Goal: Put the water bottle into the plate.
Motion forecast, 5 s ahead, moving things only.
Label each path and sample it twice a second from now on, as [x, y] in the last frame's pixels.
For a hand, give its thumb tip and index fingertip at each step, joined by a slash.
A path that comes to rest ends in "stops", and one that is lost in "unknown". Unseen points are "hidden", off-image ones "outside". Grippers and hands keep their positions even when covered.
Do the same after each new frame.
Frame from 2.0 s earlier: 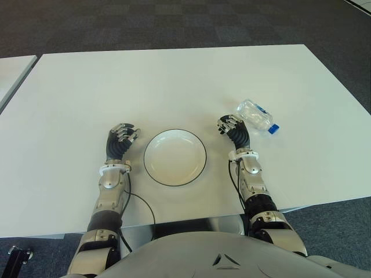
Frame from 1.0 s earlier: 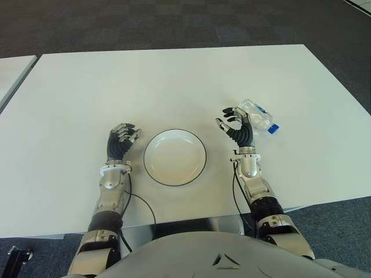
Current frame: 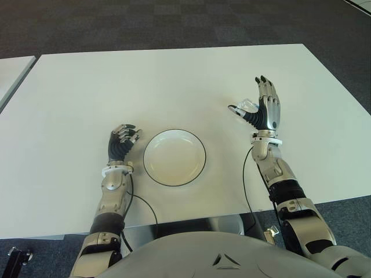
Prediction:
right robot hand: [229, 107]/[256, 78] [233, 104]/[259, 84] [237, 103]/[260, 92] [236, 108]/[258, 97] [236, 111]/[255, 99] [236, 114]/[255, 101] [237, 117]/[255, 101] [239, 119]/[257, 103] [239, 119]/[258, 104] [238, 116]/[259, 104] [236, 114]/[258, 103]

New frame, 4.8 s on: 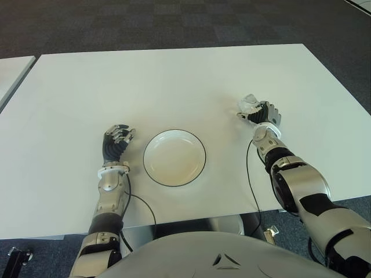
clear water bottle with blue cap: [256, 111] [254, 110] [250, 93] [234, 83] [215, 87] [201, 109] [189, 133] [184, 144] [184, 147] [182, 153] [181, 154]
right robot hand: [237, 114]/[259, 103] [235, 114]/[257, 103] [229, 98]/[254, 82] [213, 93]/[235, 68] [194, 102]/[211, 69] [187, 127]/[194, 92] [182, 151]/[180, 118] [182, 163]/[174, 131] [184, 167]/[174, 136] [184, 173]/[169, 142] [184, 175]/[160, 141]

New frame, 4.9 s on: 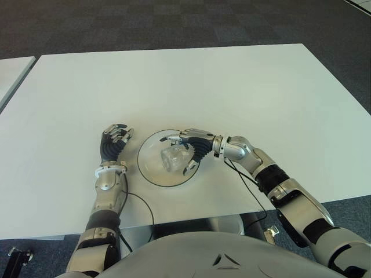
clear water bottle with blue cap: [181, 153] [181, 157] [179, 160] [179, 160] [180, 161] [185, 162] [186, 165] [174, 167] [165, 168] [167, 168] [169, 167]
white plate with dark rim: [169, 158] [169, 160] [169, 169] [170, 170] stops
right robot hand: [184, 174]/[161, 140] [184, 177]/[160, 143] [181, 178]/[157, 144] [180, 179]/[157, 144] [180, 179]/[158, 143] [179, 176]/[157, 138] [177, 173]/[154, 134] [177, 175]/[152, 134] [177, 176]/[150, 134] [179, 167]/[155, 125] [184, 144]/[175, 98]

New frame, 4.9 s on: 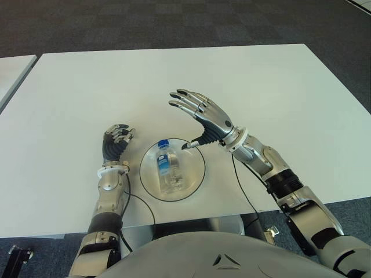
right robot hand: [183, 148]/[169, 103] [191, 129]/[200, 82] [203, 119]/[221, 83] [208, 123]/[222, 97] [210, 125]/[223, 104] [212, 123]/[223, 107] [215, 120]/[224, 110] [216, 120]/[224, 112] [216, 120]/[223, 114] [216, 119]/[222, 115] [216, 118]/[220, 116]

